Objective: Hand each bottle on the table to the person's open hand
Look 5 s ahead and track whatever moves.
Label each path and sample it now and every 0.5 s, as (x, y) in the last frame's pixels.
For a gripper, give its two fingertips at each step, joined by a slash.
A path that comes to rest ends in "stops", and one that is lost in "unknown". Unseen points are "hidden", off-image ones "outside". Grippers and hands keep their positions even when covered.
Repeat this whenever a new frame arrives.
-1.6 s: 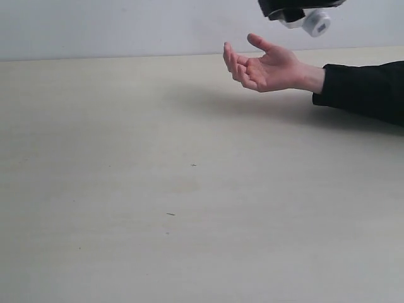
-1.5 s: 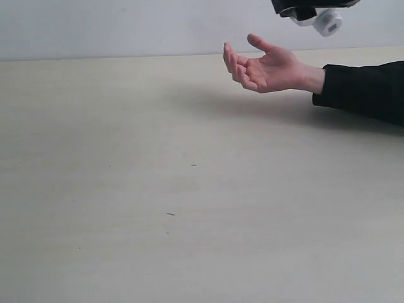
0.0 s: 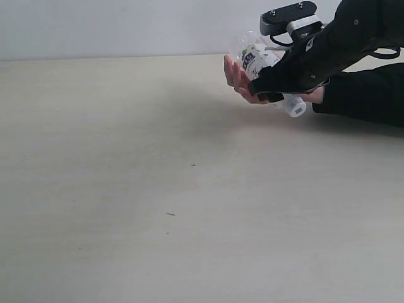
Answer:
clear plastic bottle with white cap: (268, 73) (264, 71) (261, 64) hidden hidden hidden hidden hidden hidden hidden hidden
robot's right gripper: (259, 96)/(290, 86) (253, 79)/(301, 63) (319, 49)/(323, 48) (368, 89)/(369, 89) (400, 71)/(401, 70) outside outside outside outside outside outside

